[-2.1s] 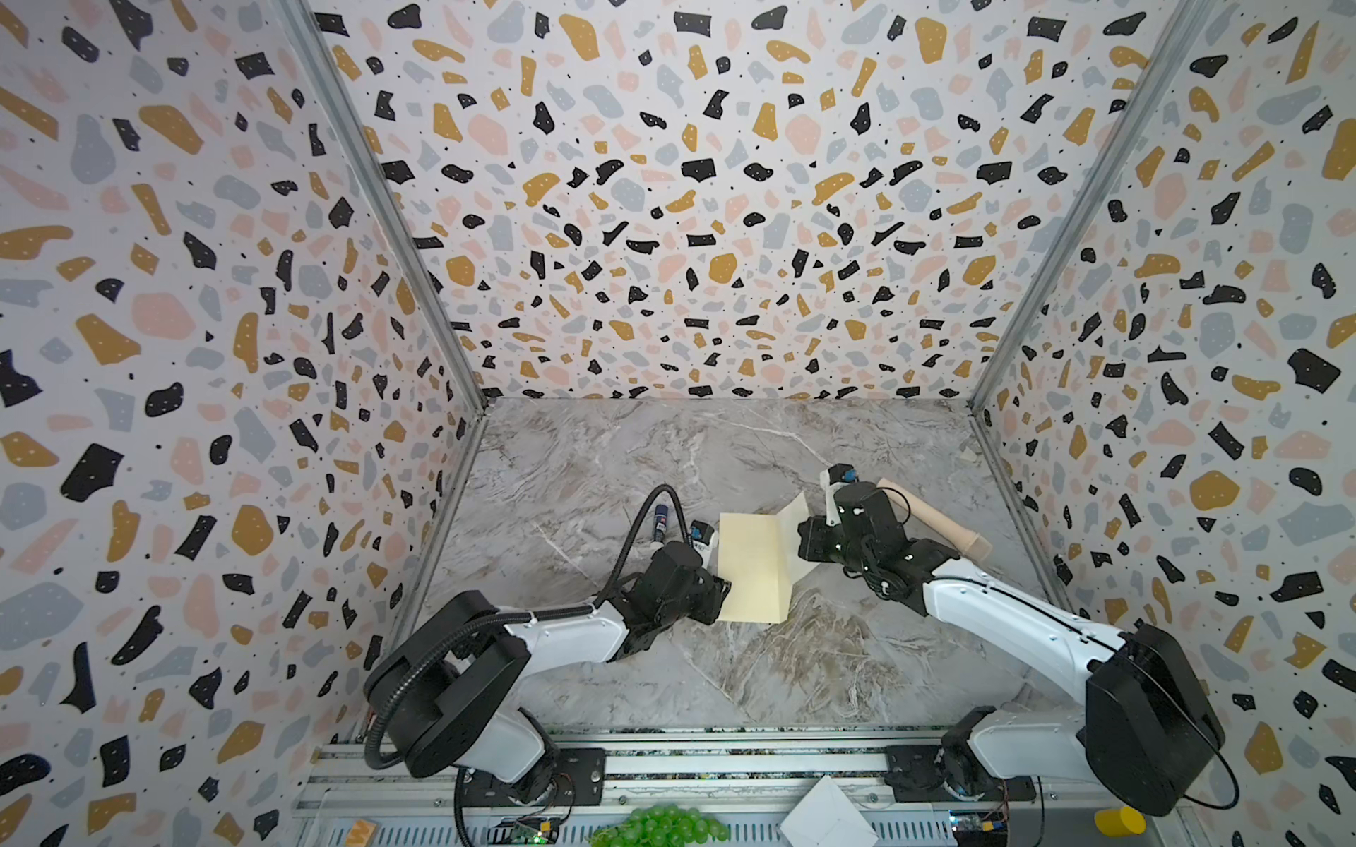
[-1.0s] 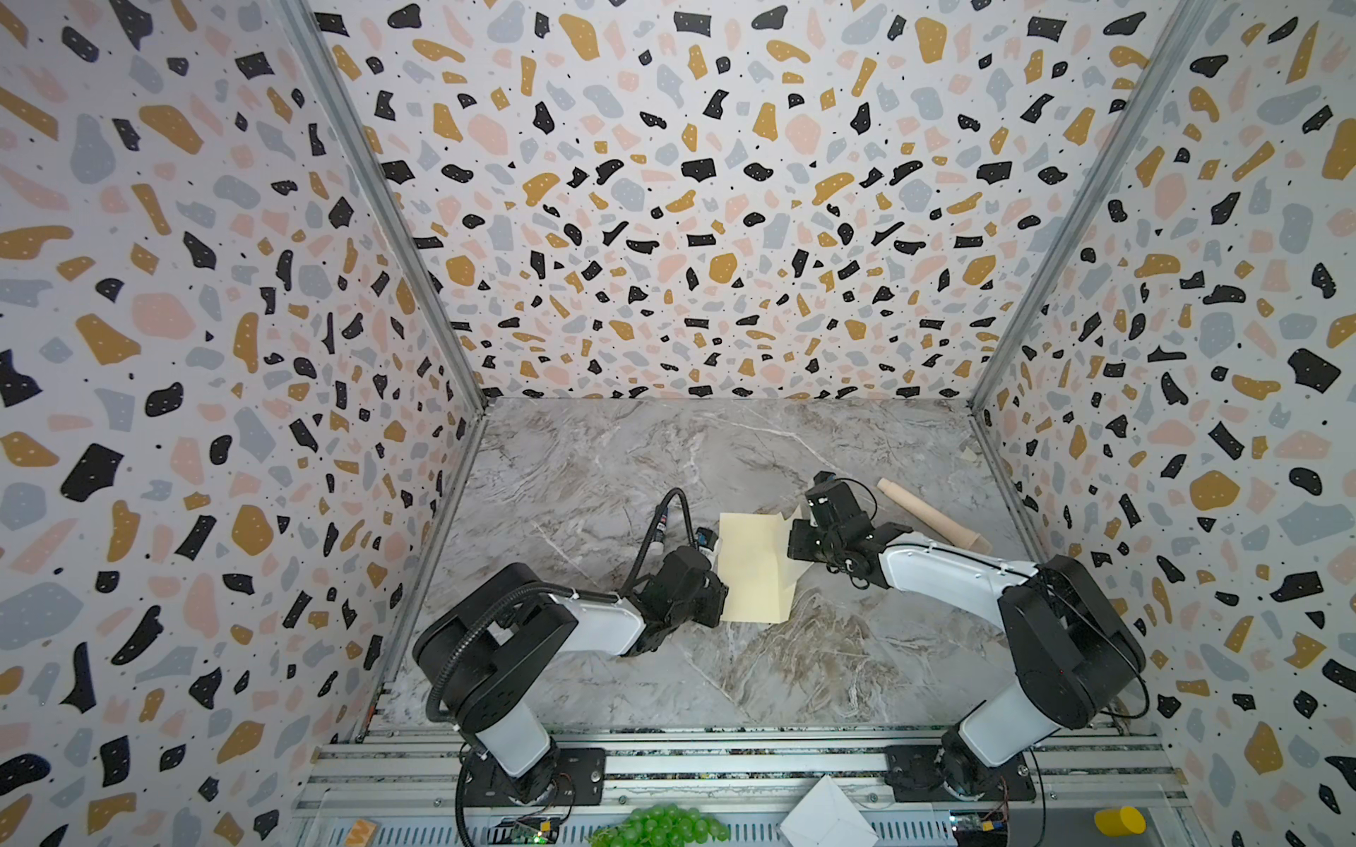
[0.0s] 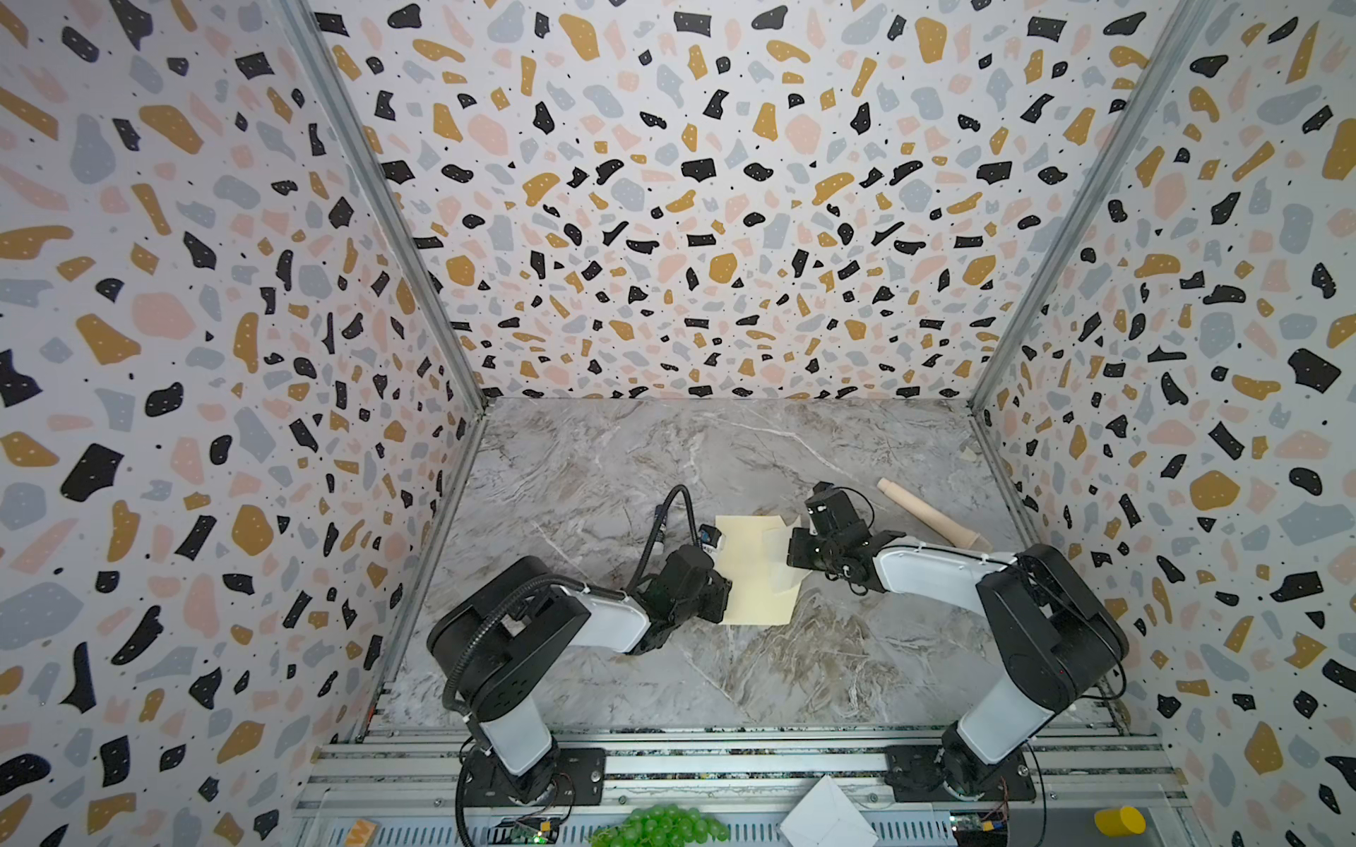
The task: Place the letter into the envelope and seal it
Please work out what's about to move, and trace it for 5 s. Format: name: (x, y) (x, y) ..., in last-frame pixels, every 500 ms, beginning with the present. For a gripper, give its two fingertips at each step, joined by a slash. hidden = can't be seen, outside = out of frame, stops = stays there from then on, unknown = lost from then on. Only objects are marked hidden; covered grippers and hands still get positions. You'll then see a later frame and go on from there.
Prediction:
robot's right gripper: (795, 547)/(796, 547) (798, 545)/(799, 545) (796, 544)/(797, 544) (792, 547)/(793, 547) (787, 550)/(788, 551) (779, 558)/(779, 558) (769, 559)/(770, 559) (767, 559)/(775, 560) (775, 539)/(804, 541) (769, 554)/(797, 557) (766, 563)/(793, 565)

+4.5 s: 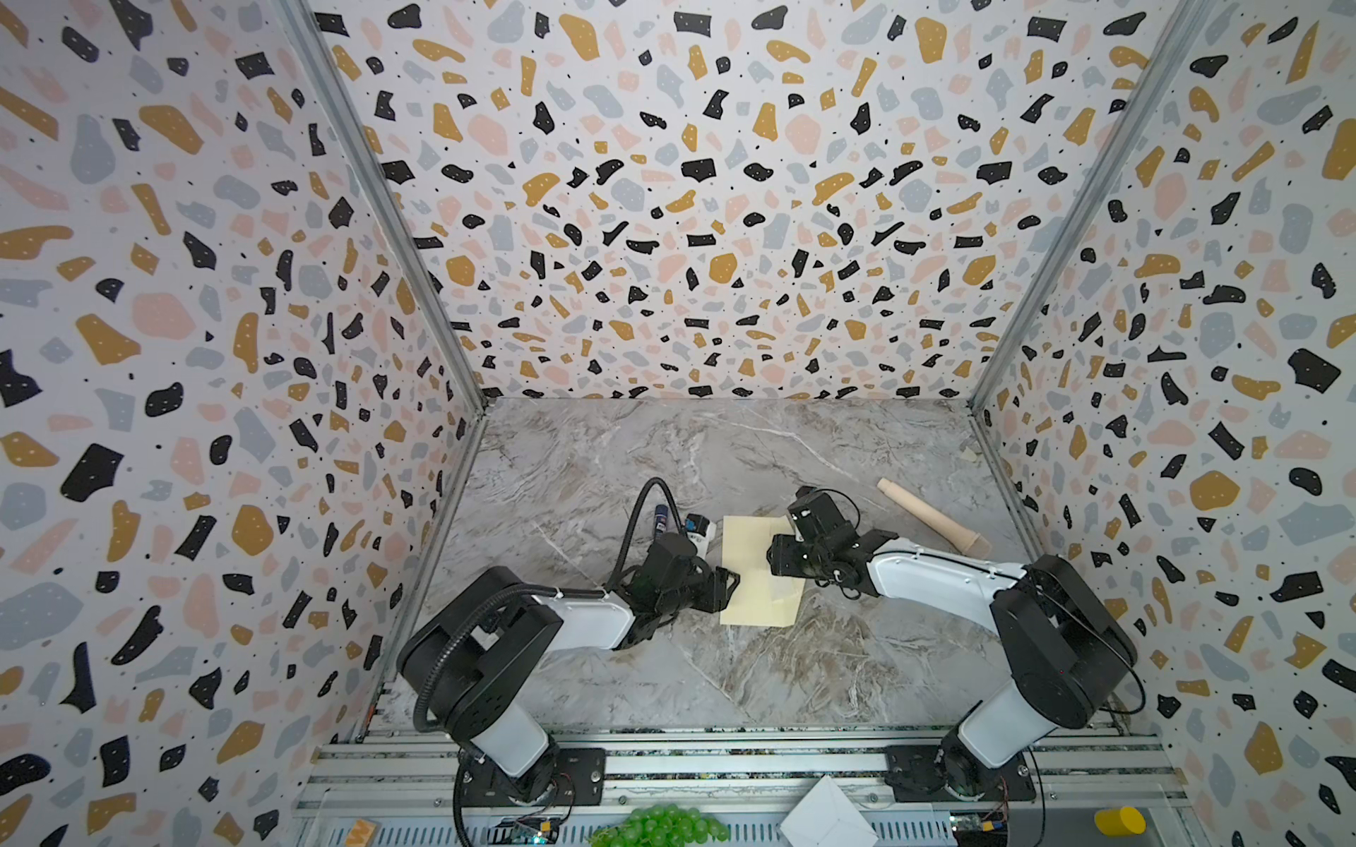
robot's left gripper: (712, 574)/(738, 580) (716, 581)/(739, 587) (720, 580)/(742, 585) (723, 581)/(745, 587) (723, 581)/(745, 587) (724, 581)/(746, 586) (717, 572)/(747, 580) (665, 508)/(717, 522) (650, 504)/(706, 517) (760, 491)/(817, 509) (776, 533)/(820, 548)
robot's right gripper: (769, 554)/(797, 557) (766, 563)/(793, 565) (762, 567)/(786, 570) (757, 567)/(780, 571) (753, 567)/(774, 572) (748, 569)/(769, 574) (755, 568)/(780, 572) (790, 499)/(834, 498) (832, 507)/(883, 506) (873, 492)/(925, 498) (891, 505)/(942, 515)

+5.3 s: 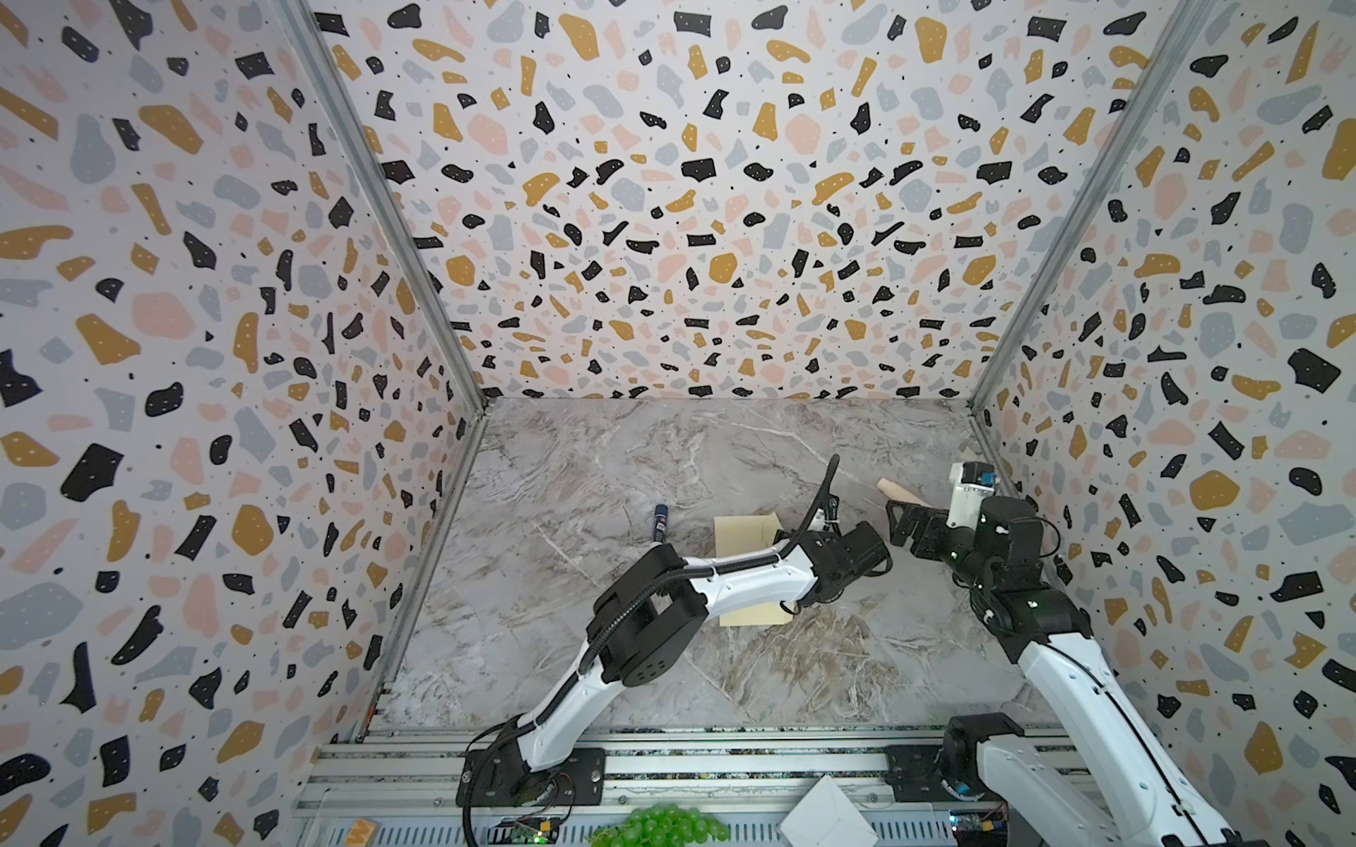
cream envelope: (756, 570) (762, 563) (777, 558) (769, 576) (772, 582) stops
robot's left gripper: (780, 543)/(814, 556) (788, 559)/(789, 560) (787, 545)/(788, 546) (774, 596)/(774, 597) (784, 606)/(783, 607) (786, 603)/(784, 621) (737, 490)/(782, 539) (638, 492)/(695, 504) (635, 528)/(674, 535) (645, 524)/(668, 528) (655, 525)/(666, 527)
robot's right gripper: (890, 504)/(940, 514) (888, 515)/(937, 525) (894, 516)/(944, 525) (888, 522)/(937, 529) (885, 526)/(933, 534) (879, 530)/(926, 538) (874, 531)/(920, 536) (866, 533)/(909, 537) (848, 540)/(886, 543) stops

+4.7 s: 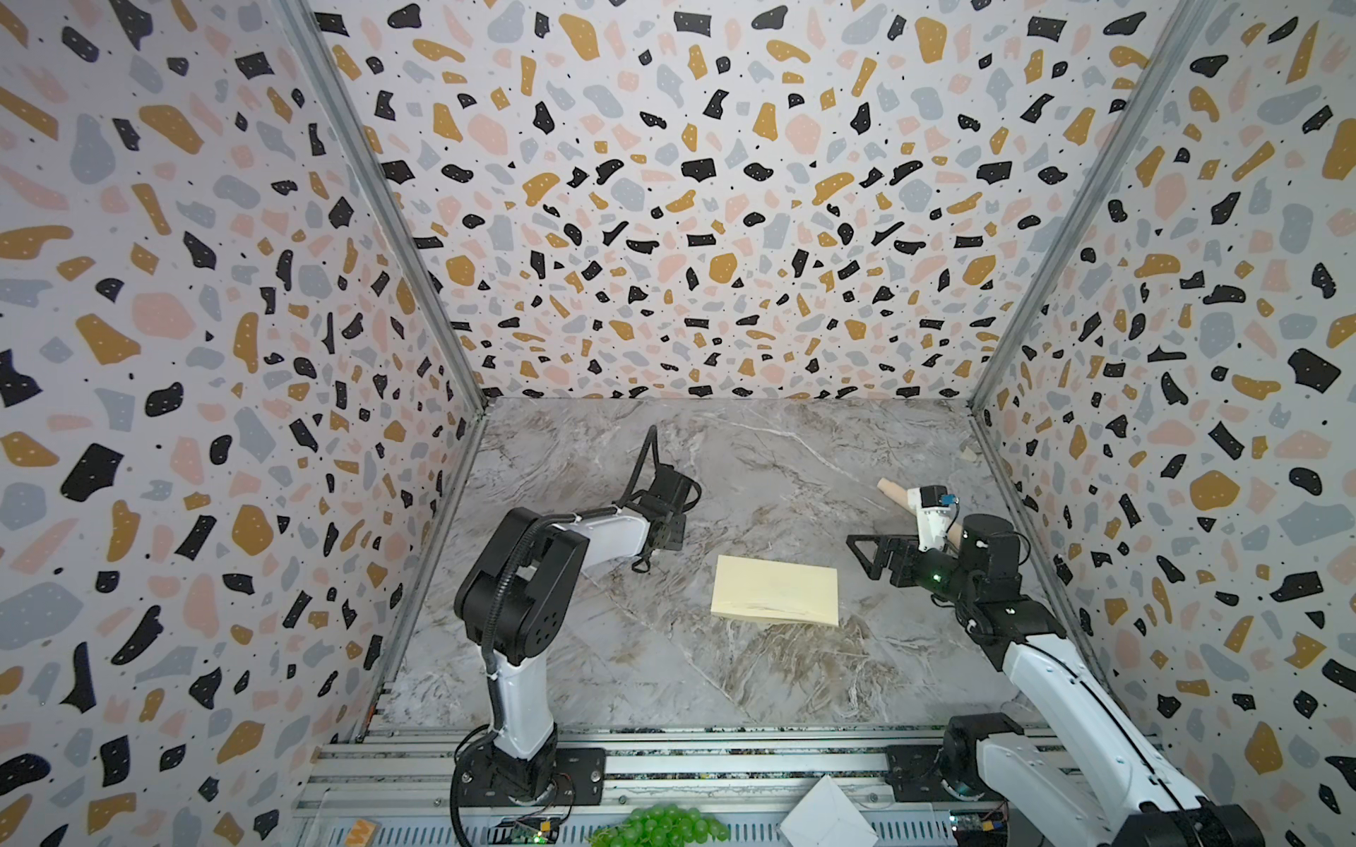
glue stick: hidden hidden (697, 504) (723, 542) (735, 567) (739, 580) stops
blue glue cap: hidden hidden (706, 481) (741, 519) (759, 549) (763, 565) (763, 567) (764, 570) (768, 574) stops
robot's left gripper: (648, 527)/(664, 529) (661, 525)/(671, 527) (701, 485)/(711, 491) (726, 531)/(735, 542) (744, 548)/(751, 561) (744, 563)/(750, 577) (743, 567)/(749, 580) (743, 568)/(748, 581) (757, 575)/(761, 589) (762, 579)/(766, 593) (758, 573)/(767, 607)
robot's right gripper: (850, 539)/(886, 540) (849, 541)/(886, 542) (845, 533)/(880, 531) (808, 535)/(837, 518) (764, 555)/(785, 533) (755, 560)/(766, 548) (753, 566)/(760, 559) (754, 570)/(760, 563) (768, 582)/(771, 569) stops

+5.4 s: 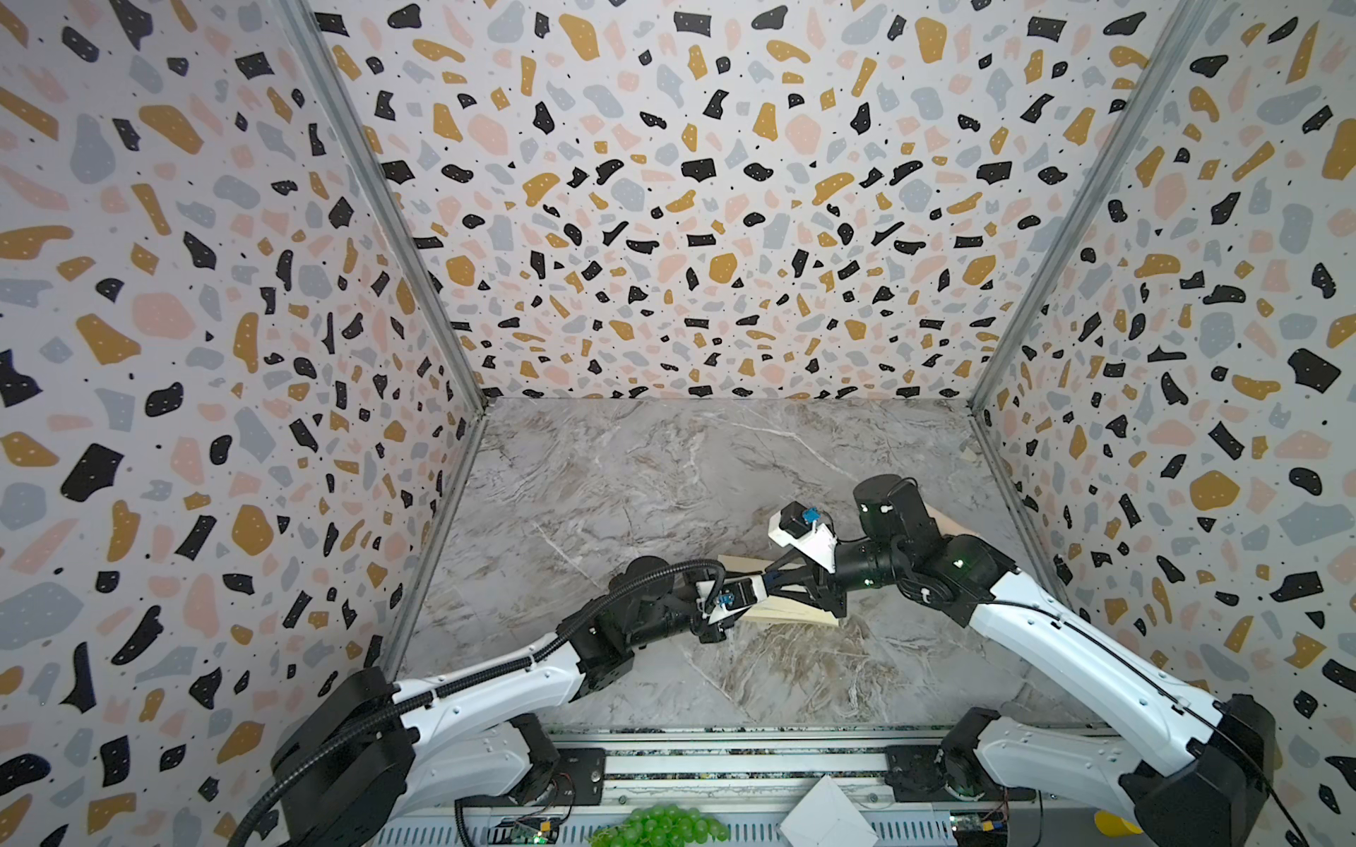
blue glue cap: (771, 580) (770, 576) (769, 571) (770, 566) (771, 560) (771, 559) (774, 559) (779, 563) (797, 537) (803, 527) hidden
robot's left gripper: (761, 580)/(765, 594) (766, 582)/(769, 597) (756, 561)/(762, 576) (750, 552)/(757, 567) (753, 554)/(759, 569) (754, 554)/(761, 569) (755, 555)/(761, 570) (763, 557)/(769, 571) (749, 560)/(756, 574) (732, 567)/(738, 580) (732, 564)/(739, 578)
robot's right gripper: (764, 590)/(766, 576) (770, 592)/(772, 578) (769, 572)/(771, 558) (767, 560)/(770, 548) (771, 561)/(774, 549) (773, 560)/(776, 549) (775, 560)/(777, 549) (783, 563)/(785, 550) (792, 552)/(794, 539) (805, 512)/(812, 503) (829, 516)/(840, 512)

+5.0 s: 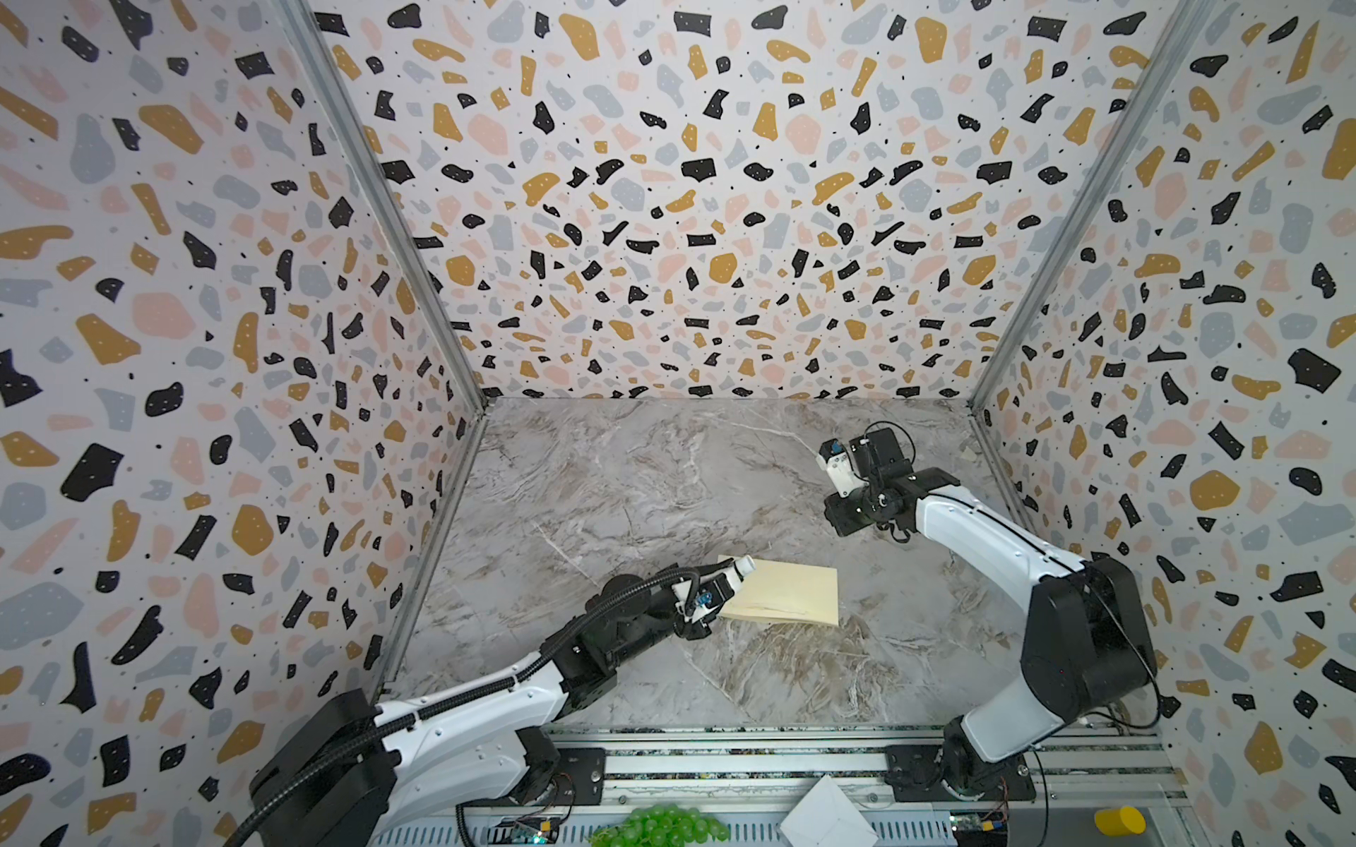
glue stick: (725, 580) (722, 580) (722, 580) (724, 571) (728, 565) (731, 565) (732, 563) (748, 560) (759, 568) stops
robot's left gripper: (732, 564)/(739, 578) (729, 565)/(737, 578) (729, 565)/(737, 579) (733, 558)/(741, 572) (736, 551)/(745, 564) (740, 554)/(749, 567) (738, 551)/(747, 565) (734, 538)/(762, 581) (749, 555)/(766, 597) (764, 577)/(771, 601) (766, 573)/(771, 586)
robot's right gripper: (827, 515)/(838, 510) (839, 531)/(849, 527) (831, 535)/(853, 529) (827, 490)/(856, 479) (753, 559)/(769, 519) (733, 563)/(742, 534) (732, 557)/(736, 545) (741, 548)/(747, 534) (752, 576)/(755, 560) (751, 585)/(752, 569) (751, 581)/(756, 551)

